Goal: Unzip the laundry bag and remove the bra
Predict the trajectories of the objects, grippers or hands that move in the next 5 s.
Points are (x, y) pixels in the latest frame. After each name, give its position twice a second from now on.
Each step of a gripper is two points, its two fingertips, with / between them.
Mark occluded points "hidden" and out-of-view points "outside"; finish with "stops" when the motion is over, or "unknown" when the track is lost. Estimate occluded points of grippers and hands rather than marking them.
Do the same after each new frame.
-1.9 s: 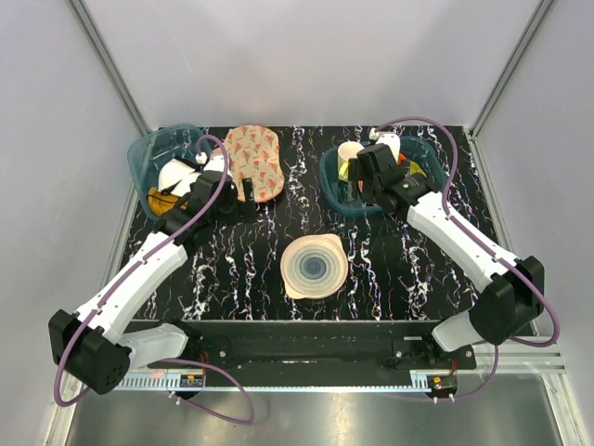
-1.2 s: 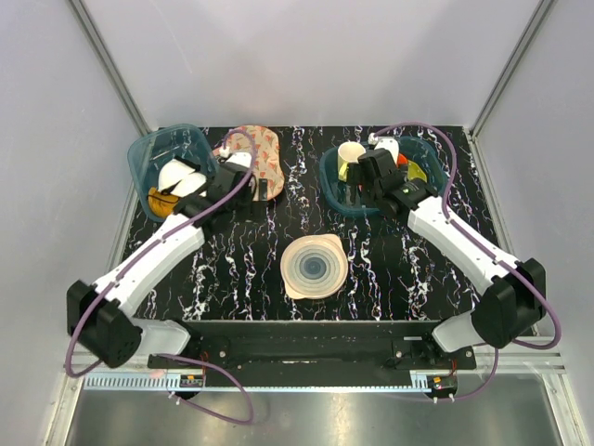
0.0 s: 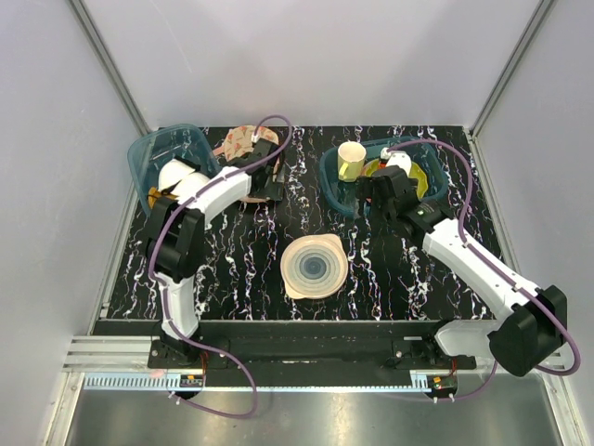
pink floral laundry bag: (252, 164) (252, 164) (255, 158) (284, 185) (299, 203) (291, 198) (290, 197) (291, 192) (293, 188) (289, 186) (300, 181)
robot's left gripper: (246, 195)/(273, 197) (257, 194)/(281, 204) (265, 191)/(266, 191) (290, 182)/(293, 182) (256, 186)/(286, 185) (234, 215)/(263, 209) (261, 218)/(282, 208) (278, 200)/(278, 200) (279, 181)/(279, 181) (279, 187)/(279, 187) (264, 185)/(291, 176)
robot's right gripper: (359, 206)/(392, 207) (358, 206)/(390, 208) (359, 205)/(392, 207) (378, 198)/(413, 201) (365, 214)/(398, 218) (318, 224)/(347, 226) (331, 208)/(361, 211) (337, 217)/(369, 218) (318, 223)/(348, 214) (300, 225)/(323, 205) (305, 214)/(305, 214)

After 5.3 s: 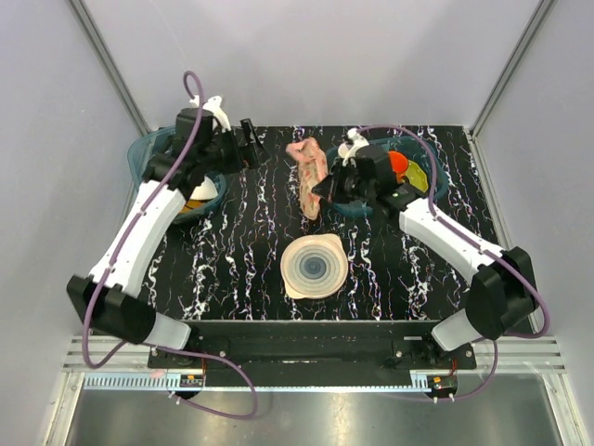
pink floral laundry bag: (310, 177) (298, 187) (301, 187) (305, 192) (303, 192) (282, 169) (280, 159) (278, 166) (278, 163) (273, 196) (272, 218)
robot's left gripper: (242, 163)/(271, 157) (255, 212)/(282, 215) (279, 210)/(307, 227) (292, 205)/(321, 222) (283, 193)/(284, 193) (245, 166)/(245, 166) (245, 158)/(245, 158) (250, 166)/(251, 166) (248, 165)/(250, 164) (218, 172)/(249, 159) (215, 174)/(247, 177)
robot's right gripper: (314, 192)/(314, 192) (310, 186)/(310, 186) (311, 189)/(311, 189) (316, 189)/(316, 189) (310, 173)/(323, 192) (334, 170)/(356, 175) (311, 216)/(338, 214) (294, 220)/(322, 203) (305, 205)/(305, 205) (300, 210)/(300, 210) (305, 240)/(305, 240)

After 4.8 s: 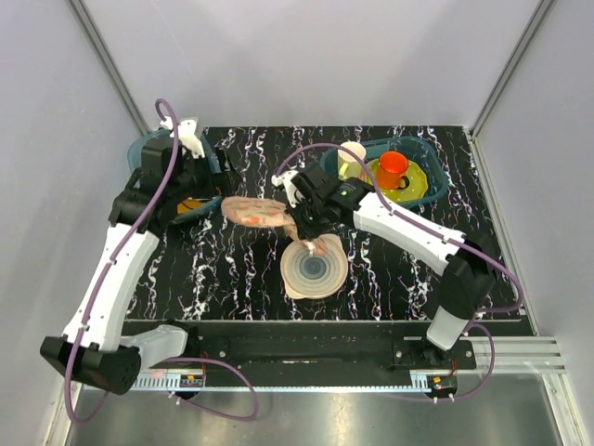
pink floral laundry bag: (270, 217) (275, 220) (279, 224) (280, 229) (281, 235) (281, 235) (281, 235) (278, 234) (278, 234) (278, 234) (280, 239)
robot's left gripper: (209, 180)/(242, 178) (246, 195)/(274, 206) (254, 201)/(277, 226) (270, 215)/(285, 242) (273, 227)/(273, 227) (271, 226)/(271, 226) (272, 226)/(272, 226) (272, 226)/(272, 226) (272, 226)/(272, 227) (273, 227)/(273, 227) (275, 213)/(290, 239)
robot's right gripper: (302, 235)/(302, 235) (303, 237)/(303, 237) (301, 241)/(301, 241) (300, 242)/(300, 242) (308, 229)/(332, 216) (319, 226)/(338, 228) (315, 223)/(327, 228) (307, 236)/(319, 241) (308, 232)/(315, 235) (314, 231)/(314, 231) (319, 244)/(319, 244)

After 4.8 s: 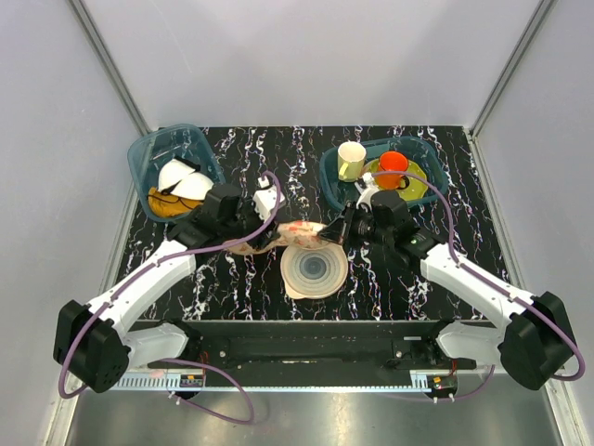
pink floral laundry bag: (281, 237) (278, 242) (278, 245) (281, 246) (290, 250) (300, 242) (301, 235) (298, 229) (312, 227) (330, 224) (331, 229)
robot's left gripper: (272, 222)/(281, 235) (298, 213)/(310, 243) (313, 238)/(313, 239) (301, 231)/(301, 231) (294, 214)/(306, 243) (326, 208)/(343, 236) (330, 219)/(336, 227) (316, 219)/(316, 219) (286, 208)/(303, 231) (312, 201)/(335, 228) (335, 205)/(360, 227)
robot's right gripper: (319, 236)/(319, 236) (319, 246)/(319, 246) (320, 247)/(320, 247) (342, 227)/(342, 227) (339, 226)/(339, 226) (341, 223)/(341, 223) (343, 223)/(343, 223) (345, 215)/(345, 215) (342, 215)/(342, 215) (358, 209)/(358, 209) (356, 209)/(356, 209)

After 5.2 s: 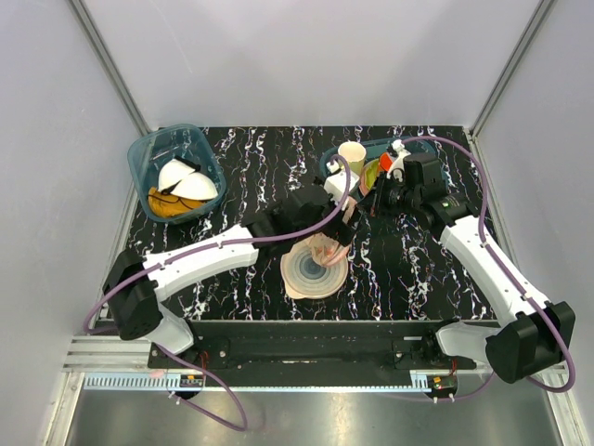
pink floral laundry bag: (330, 230) (327, 224) (305, 219) (301, 216) (306, 221) (305, 223) (299, 221) (300, 224) (313, 232) (311, 233) (304, 227)
black bra: hidden hidden (298, 215) (302, 214) (306, 218) (305, 220) (300, 218) (295, 224) (298, 238) (297, 238) (290, 234)
robot's left gripper: (337, 205)/(361, 225) (342, 213)/(342, 213) (297, 205)/(298, 205) (260, 199)/(260, 199) (267, 208)/(268, 208) (258, 205)/(259, 205) (246, 200)/(246, 200) (259, 216)/(264, 220) (275, 219)/(295, 241) (271, 194)/(297, 214) (281, 195)/(281, 195)
robot's right gripper: (356, 209)/(356, 209) (355, 207)/(355, 207) (336, 193)/(336, 193) (346, 184)/(346, 184) (360, 198)/(360, 198) (365, 205)/(365, 205) (365, 188)/(365, 188) (357, 191)/(357, 191) (354, 190)/(354, 190) stops

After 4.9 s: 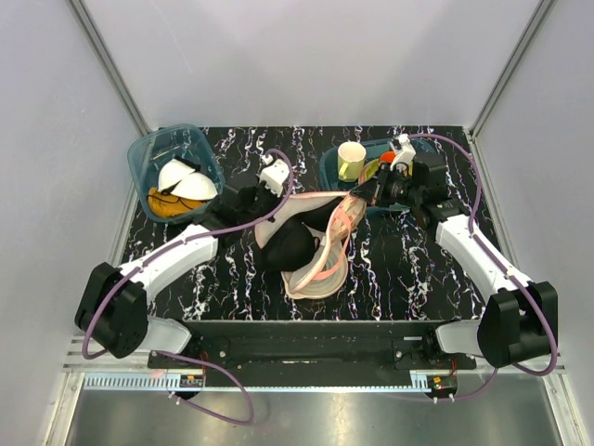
pink floral laundry bag: (310, 233) (279, 198) (266, 199) (261, 215) (259, 227) (259, 227) (258, 228) (258, 228) (258, 228) (261, 229) (266, 230)
black bra: (296, 238) (264, 220) (250, 220) (245, 230) (242, 237) (243, 237) (243, 238) (243, 238) (242, 237) (243, 237) (246, 242)
robot's left gripper: (283, 197)/(283, 197) (243, 172)/(243, 172) (246, 182)/(246, 182) (248, 183)/(248, 183) (252, 186)/(252, 186) (254, 187)/(254, 187) (258, 188)/(258, 188) (261, 189)/(261, 189) (261, 189)/(261, 189) (261, 191)/(261, 191) (255, 190)/(255, 190)
robot's right gripper: (352, 192)/(352, 192) (314, 160)/(318, 160) (302, 185)/(317, 188) (293, 205)/(311, 208) (304, 224)/(311, 223) (297, 236)/(306, 233) (294, 238)/(302, 234) (291, 236)/(296, 233) (291, 234)/(291, 234) (297, 236)/(297, 236) (324, 217)/(324, 217)

